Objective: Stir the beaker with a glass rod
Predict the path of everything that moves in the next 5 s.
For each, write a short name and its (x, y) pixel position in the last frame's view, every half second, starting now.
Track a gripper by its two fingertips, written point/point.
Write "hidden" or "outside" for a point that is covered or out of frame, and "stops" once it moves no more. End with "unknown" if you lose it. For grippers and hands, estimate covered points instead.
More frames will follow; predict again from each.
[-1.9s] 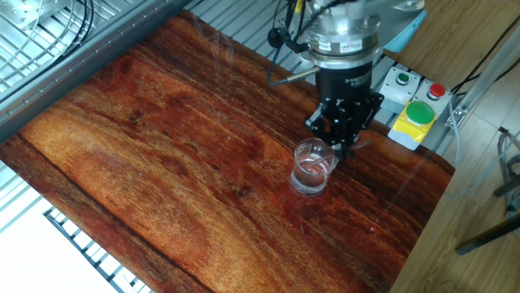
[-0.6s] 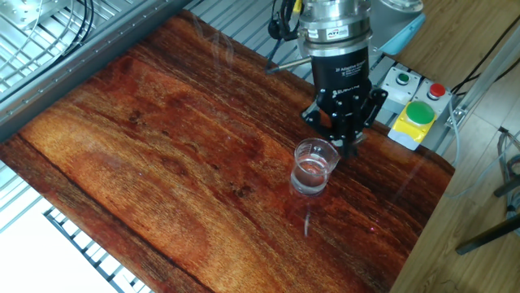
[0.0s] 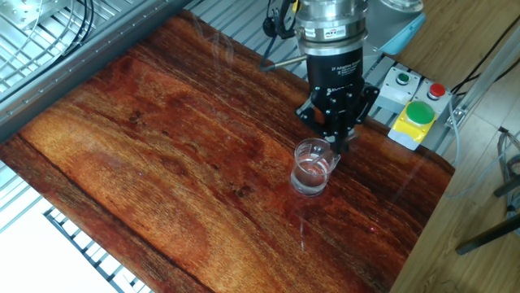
gripper: (344, 145)/(343, 146) (352, 148)/(352, 148) (332, 145)/(332, 145) (340, 143)/(339, 143) (346, 150)/(346, 151) (334, 149)/(334, 149) (339, 143)/(339, 144) (338, 148)/(337, 148) (331, 143)/(330, 143) (341, 146)/(340, 147) (326, 148)/(325, 149)

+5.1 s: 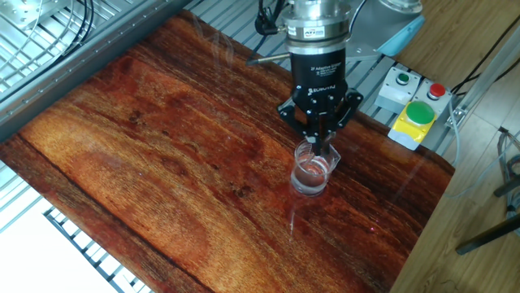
glass beaker with water: (313, 167) (310, 163) (308, 159) (306, 158) (306, 159) (304, 157) (301, 155) stops
gripper: (325, 148)/(324, 148) (321, 148)/(320, 148) (319, 151)/(318, 151) (320, 154)/(319, 154) (320, 159)/(319, 159) (317, 160)/(314, 160) (315, 157)/(312, 158) (316, 154)/(310, 154) stops

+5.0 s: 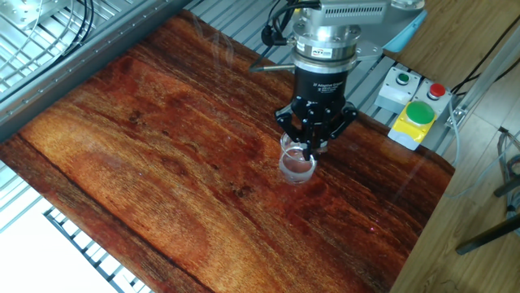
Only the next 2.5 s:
gripper: (319, 154)/(309, 155) (324, 154)/(309, 155) (324, 148)/(309, 150) (302, 102)/(301, 102) (287, 77)/(286, 77) (288, 75)/(288, 75)

